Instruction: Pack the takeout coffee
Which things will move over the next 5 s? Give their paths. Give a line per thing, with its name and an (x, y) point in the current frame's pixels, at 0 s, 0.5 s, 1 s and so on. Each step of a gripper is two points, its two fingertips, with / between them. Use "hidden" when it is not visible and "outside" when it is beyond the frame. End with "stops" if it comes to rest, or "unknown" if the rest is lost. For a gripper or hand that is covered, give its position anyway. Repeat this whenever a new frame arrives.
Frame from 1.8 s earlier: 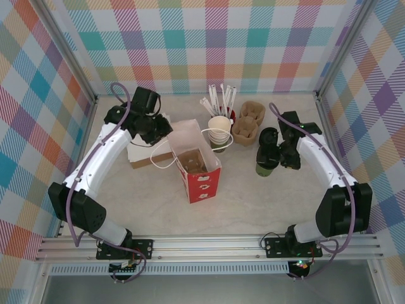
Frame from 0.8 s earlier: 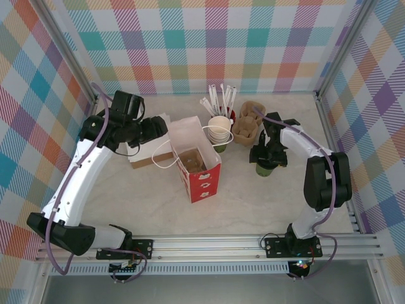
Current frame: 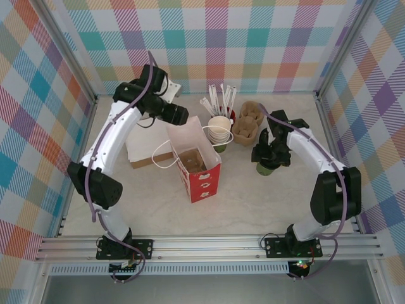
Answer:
green coffee cup with black lid: (268, 161) (266, 156) (256, 145) (233, 141) (210, 137) (204, 142) (204, 150) (207, 153) (206, 156) (205, 158) (204, 160)
robot's left gripper: (169, 113)/(184, 118) (176, 118)/(180, 120) (171, 118)/(181, 121) (159, 116)/(174, 119) (171, 128)/(177, 128) (170, 132)/(176, 132) (170, 133)/(176, 133) (170, 133)/(176, 133) (170, 133)/(176, 133) (170, 134)/(176, 135) (166, 133)/(174, 133)
robot's right gripper: (256, 161)/(275, 164) (256, 157)/(276, 158) (247, 146)/(267, 145) (224, 137)/(245, 133) (198, 137)/(219, 132) (191, 148)/(210, 142) (195, 152)/(215, 145) (198, 157)/(217, 149) (195, 162)/(214, 153) (194, 166)/(212, 155) (197, 169)/(214, 158)

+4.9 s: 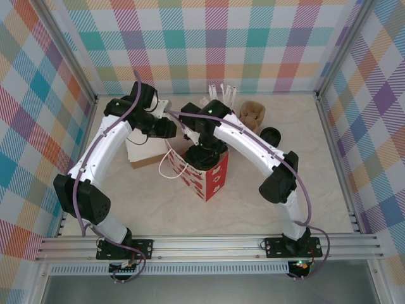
robot's left gripper: (167, 133)/(174, 133) (160, 131)/(169, 131) (162, 130)/(166, 131) stops
robot's right gripper: (196, 168)/(213, 157) (197, 169)/(214, 157) (197, 169)/(213, 157) (197, 170)/(212, 158) (199, 171)/(214, 158) (199, 172)/(214, 160) (198, 174)/(213, 162) stops

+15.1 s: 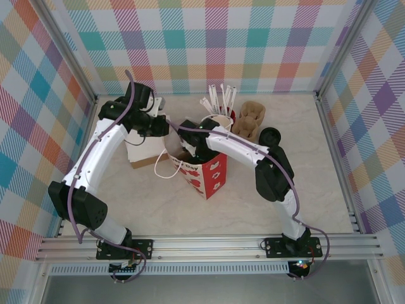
robot's left gripper: (164, 131)/(166, 131) (165, 131)/(167, 131) (165, 131)/(167, 131) (165, 131)/(168, 131) (164, 131)/(169, 131) (162, 131)/(172, 131) (154, 124)/(170, 122) (129, 133)/(151, 128) (114, 153)/(138, 144) (110, 157)/(135, 147) (110, 158)/(135, 148)
robot's right gripper: (193, 178)/(211, 165) (189, 166)/(208, 153) (188, 155)/(208, 142) (191, 147)/(212, 134) (205, 136)/(228, 124) (238, 136)/(263, 132) (248, 147)/(273, 146) (247, 141)/(268, 142) (237, 122)/(254, 123) (236, 101)/(247, 103) (228, 94)/(236, 96)

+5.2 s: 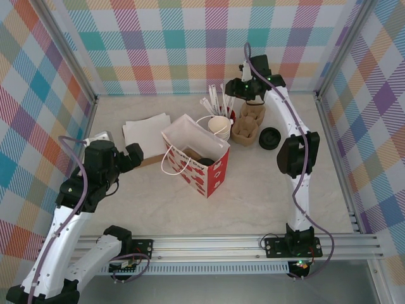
white wrapped straw: (225, 105) (225, 105) (225, 105) (224, 105) (224, 104) (226, 97) (231, 90) (232, 95) (229, 107) (207, 126) (192, 131)
robot's left gripper: (110, 158)/(135, 148) (111, 158)/(136, 148) (112, 158)/(136, 148) (112, 158)/(137, 148) (112, 158)/(137, 148) (112, 158)/(136, 148) (111, 158)/(136, 148) (114, 159)/(138, 148) (117, 157)/(140, 147) stops
robot's right gripper: (226, 91)/(234, 93) (220, 86)/(227, 87) (218, 90)/(225, 91) (217, 94)/(221, 94) (221, 95)/(221, 95) (224, 76)/(224, 76) (227, 72)/(228, 72) (240, 50)/(241, 50) (237, 79)/(238, 79) (207, 108)/(208, 108) (186, 121)/(190, 119)

